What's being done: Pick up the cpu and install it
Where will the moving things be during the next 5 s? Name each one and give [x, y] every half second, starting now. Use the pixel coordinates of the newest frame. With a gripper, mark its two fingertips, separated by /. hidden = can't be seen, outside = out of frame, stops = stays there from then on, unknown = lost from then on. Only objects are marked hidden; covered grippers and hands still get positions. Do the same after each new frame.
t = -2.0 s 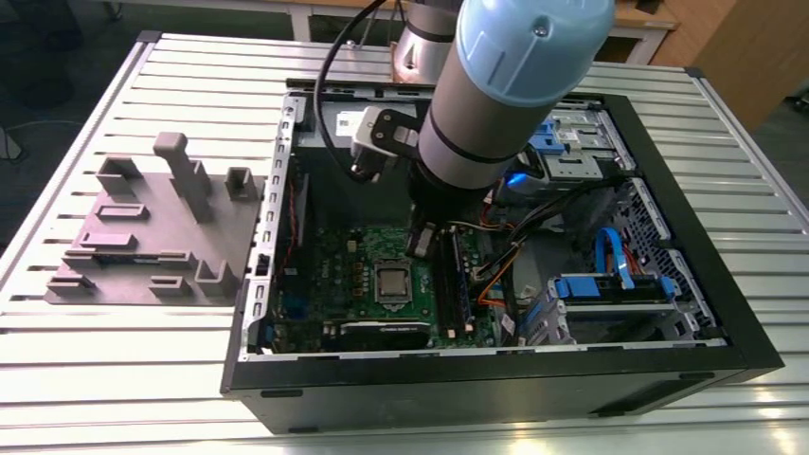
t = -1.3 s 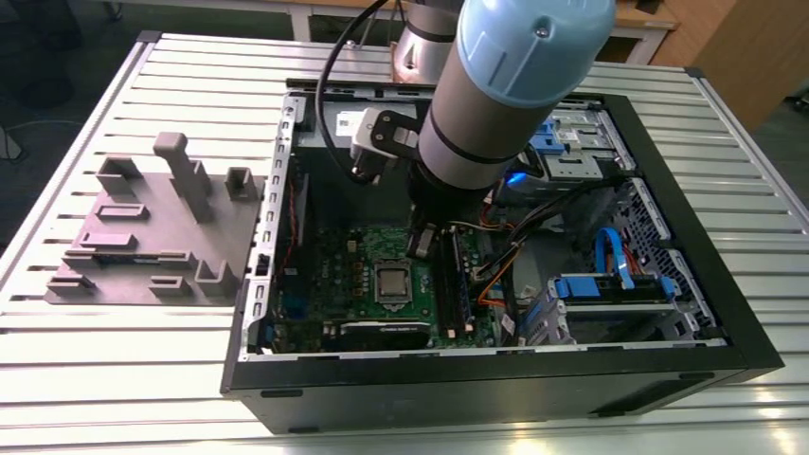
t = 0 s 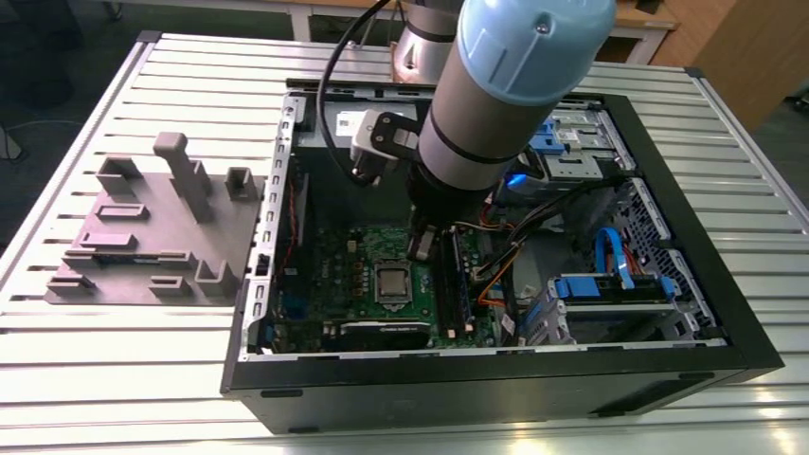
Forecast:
gripper: [418, 242]/[418, 242] [418, 242]/[418, 243] [419, 243]/[418, 244] [420, 247]/[420, 247] [420, 251]/[420, 251] [420, 252]/[420, 252] [420, 253]/[420, 254] [420, 255]/[420, 256] stops

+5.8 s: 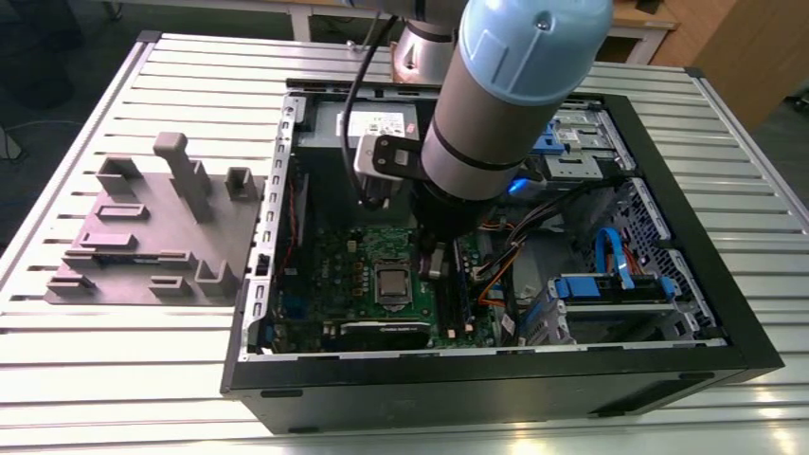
gripper: [421, 264]/[421, 264] [421, 268]/[421, 268] [421, 269]/[421, 270] [421, 272]/[421, 273] [421, 275]/[421, 276] [420, 277]/[420, 278] [420, 279]/[420, 280] [420, 281]/[420, 282] [419, 285]/[420, 286] stops

